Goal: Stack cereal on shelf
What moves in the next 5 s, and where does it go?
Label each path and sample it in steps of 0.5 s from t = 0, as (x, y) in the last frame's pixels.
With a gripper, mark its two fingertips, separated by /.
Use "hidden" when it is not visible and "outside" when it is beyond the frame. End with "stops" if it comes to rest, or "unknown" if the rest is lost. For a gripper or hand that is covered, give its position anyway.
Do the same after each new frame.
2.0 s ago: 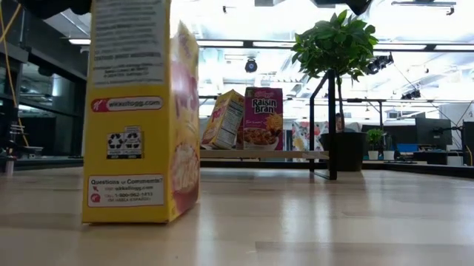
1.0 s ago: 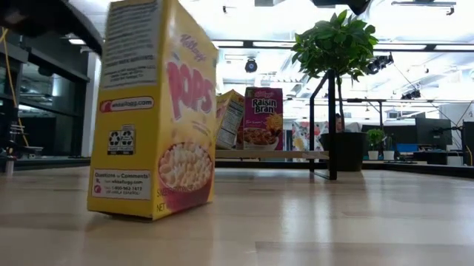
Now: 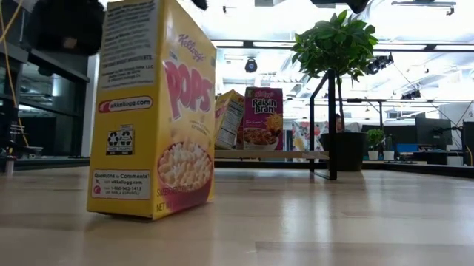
yellow Corn Pops cereal box: (152, 109) (159, 108) (190, 91) (267, 31) hidden hidden (221, 15) (212, 51) (203, 88) (199, 108) (201, 116)
left gripper: (137, 41)/(204, 9) (152, 48)/(218, 32) (179, 41)/(222, 32) (215, 11)/(226, 6) outside outside (203, 10)/(212, 10) (199, 43)/(206, 41) (194, 77)/(201, 71) (194, 95)/(200, 87) (196, 102)/(203, 93)

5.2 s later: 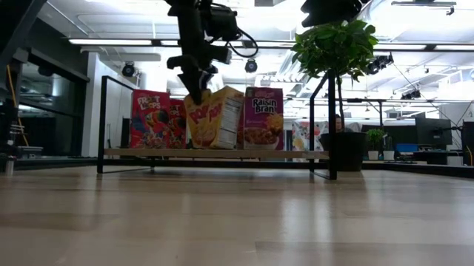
left gripper: (198, 104)/(205, 96) (199, 104)/(207, 96) (200, 103)/(208, 96) (203, 93)/(211, 87) (206, 82)/(214, 78) (198, 26)/(202, 22) (169, 40)/(172, 37) (142, 68)/(146, 65) (143, 64)/(146, 61) (142, 46)/(146, 43) (142, 28)/(147, 24)
right gripper: (301, 9)/(302, 24) (301, 8)/(302, 24) (301, 8)/(301, 24) (301, 8)/(301, 24) (301, 8)/(301, 24) (300, 8)/(301, 24) (300, 8)/(301, 24) (300, 8)/(301, 24) (290, 7)/(293, 22) (265, 11)/(273, 25) (244, 39)/(258, 52)

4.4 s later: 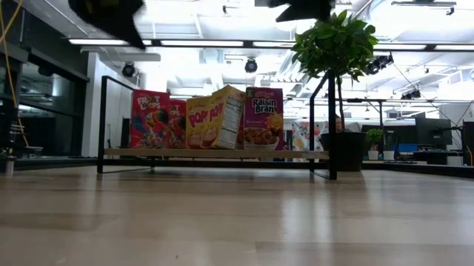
yellow Corn Pops cereal box: (224, 118) (224, 118) (224, 118) (224, 118) (224, 118) (216, 109) (193, 102) (196, 113) (196, 118) stops
left gripper: (142, 50)/(146, 47) (142, 32)/(147, 28) (142, 14)/(147, 10) (142, 7)/(148, 3) (143, 8)/(148, 4) (143, 8)/(148, 4) (143, 7)/(148, 3) (143, 7)/(148, 3) (143, 7)/(148, 4) (143, 7)/(148, 4) outside
right gripper: (269, 5)/(276, 20) (248, 33)/(261, 46) (227, 62)/(245, 73) (217, 82)/(239, 89) (213, 97)/(238, 98) (210, 89)/(221, 87) (192, 82)/(204, 80) (195, 96)/(206, 92) (194, 103)/(206, 99) (198, 93)/(214, 89) (232, 71)/(242, 67)

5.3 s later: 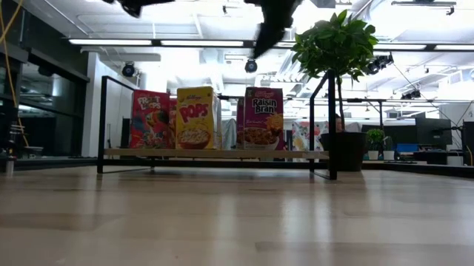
left gripper: outside outside (175, 21)/(176, 16) (164, 31)/(167, 26) (146, 44)/(149, 39) (138, 56)/(141, 50) (136, 65)/(138, 59) (134, 68)/(136, 62) stops
right gripper: (253, 58)/(259, 54) (310, 35)/(317, 37) (341, 23)/(345, 26) (343, 28)/(347, 31) (343, 30)/(347, 33) (344, 31)/(348, 34) (346, 31)/(349, 34) (350, 33)/(354, 36) (358, 36)/(361, 41) (362, 45)/(364, 50) (365, 56)/(367, 60)

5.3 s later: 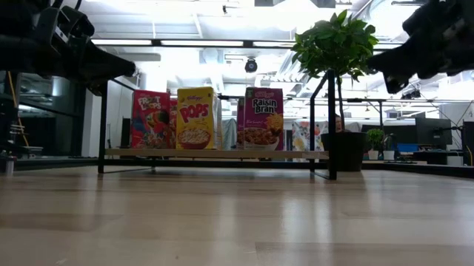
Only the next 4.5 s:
left gripper: (133, 71)/(136, 65) (132, 76)/(134, 70) (126, 95)/(129, 91) (121, 88)/(123, 83) (118, 65)/(120, 60) (117, 59)/(119, 54) stops
right gripper: (367, 62)/(369, 66) (369, 78)/(371, 83) (368, 90)/(370, 94) (370, 72)/(373, 76) (372, 60)/(374, 65) stops

